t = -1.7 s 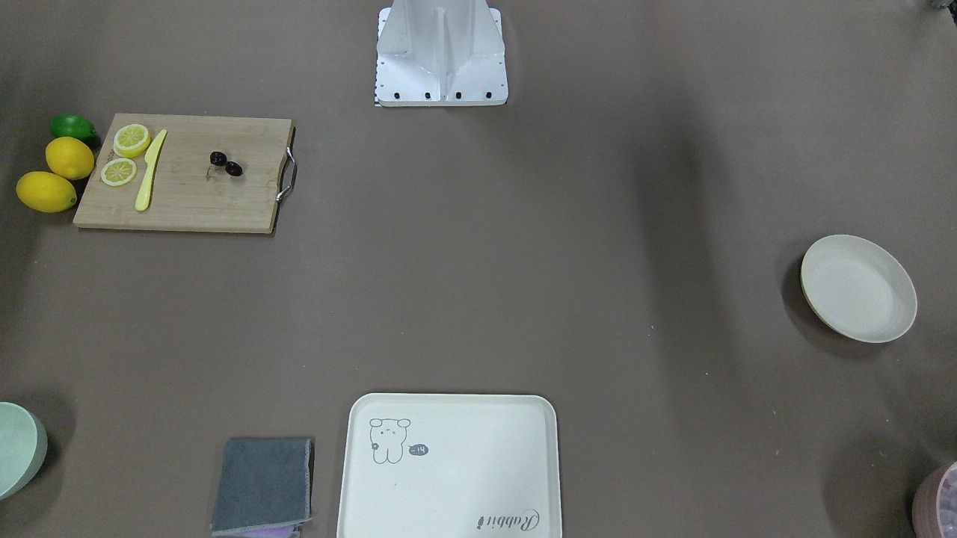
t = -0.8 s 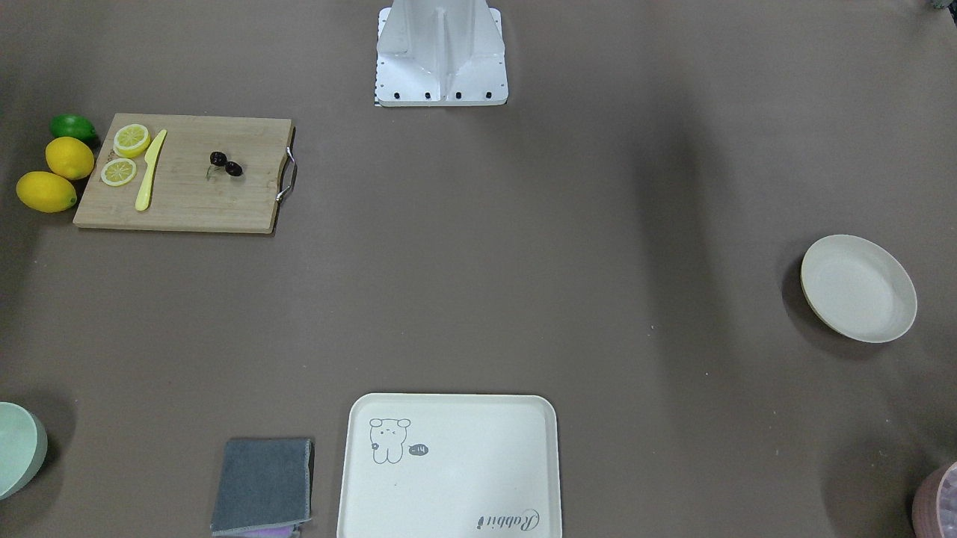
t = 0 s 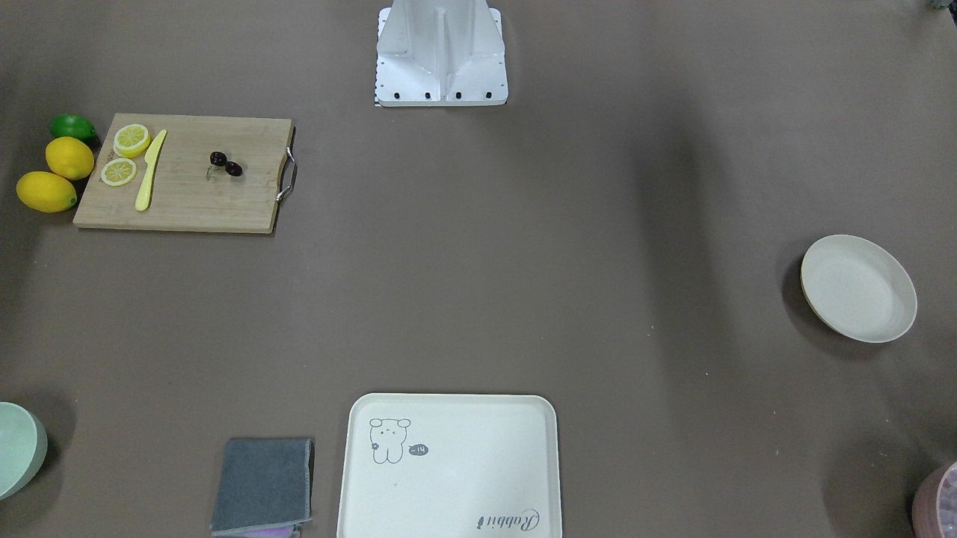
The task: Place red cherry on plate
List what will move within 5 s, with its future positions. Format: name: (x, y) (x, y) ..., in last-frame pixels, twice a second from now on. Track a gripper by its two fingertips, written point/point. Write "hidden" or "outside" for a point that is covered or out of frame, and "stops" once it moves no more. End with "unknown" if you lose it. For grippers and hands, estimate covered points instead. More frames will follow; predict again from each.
round cream plate: (858, 288) (858, 288) (858, 288) (858, 288) (858, 288) (858, 288) (858, 288) (859, 289) (865, 289) (870, 290) (776, 292)
robot's left gripper: outside outside outside outside outside/(956, 202) outside/(914, 254) (938, 279)/(890, 268) (918, 275)/(874, 265) (894, 272)/(886, 271) (927, 286)/(924, 286) (929, 291)/(927, 291)

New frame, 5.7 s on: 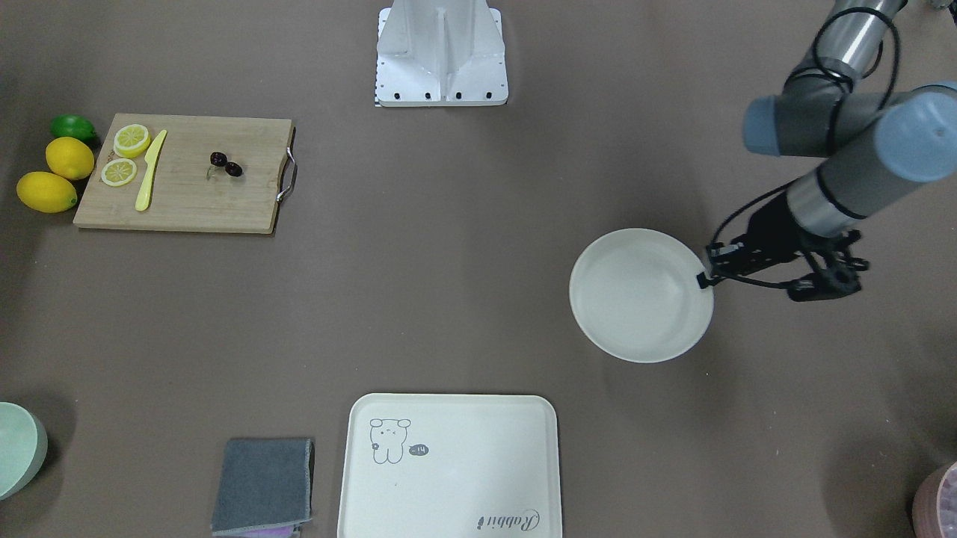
round cream plate: (641, 294) (498, 268) (466, 259) (452, 253) stops
pair of dark red cherries: (226, 164) (226, 164) (226, 164) (226, 164) (226, 164) (226, 164) (226, 164) (226, 164) (226, 164) (226, 164) (283, 177)
robot's left gripper: (703, 283)/(701, 283) (548, 253)/(546, 253) (507, 233)/(504, 233) (545, 243)/(506, 244) (659, 289)/(605, 287) (728, 305)/(673, 303) (753, 307)/(697, 305) (768, 307)/(712, 305) (774, 307)/(718, 306) (776, 308)/(720, 306) (823, 316)/(764, 312)
robot's right gripper: outside outside outside outside (35, 187)/outside (178, 170)/(123, 188) (239, 150)/(190, 173) (246, 157)/(207, 174) (249, 160)/(214, 176) (240, 172)/(228, 177) (278, 181)/(266, 187)

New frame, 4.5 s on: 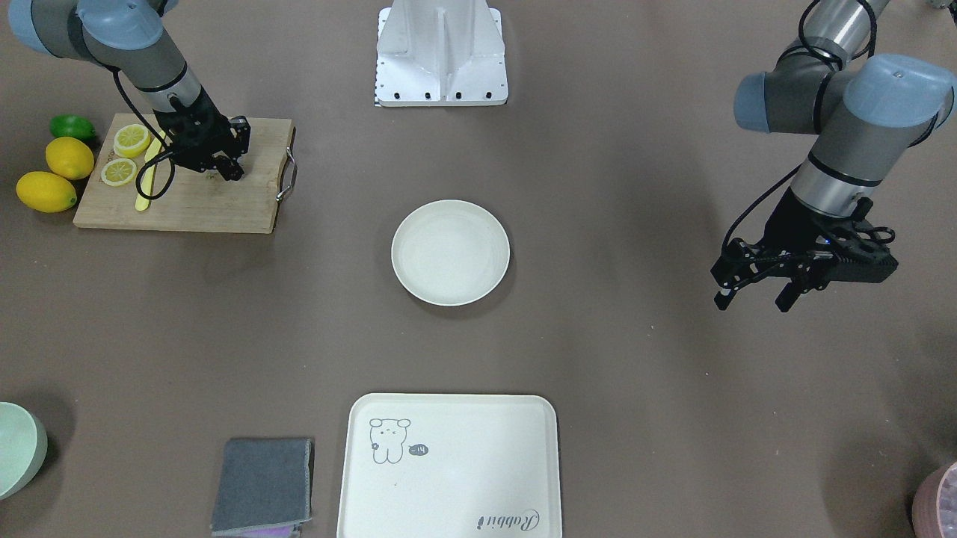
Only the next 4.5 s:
pair of dark red cherries: (226, 164) (287, 178) (356, 200) (433, 240) (447, 252) stops
robot's left gripper: (778, 309)/(721, 306) (828, 316)/(768, 313) (890, 302)/(835, 305) (914, 289)/(862, 296) (923, 285)/(873, 294) (940, 283)/(891, 293) outside/(940, 265) outside outside outside
robot's right gripper: (240, 173)/(229, 178) (283, 182)/(271, 188) (375, 203)/(362, 208) (441, 248)/(428, 250) (462, 259)/(439, 262) (403, 259)/(343, 253) (102, 273)/(25, 266) outside outside outside

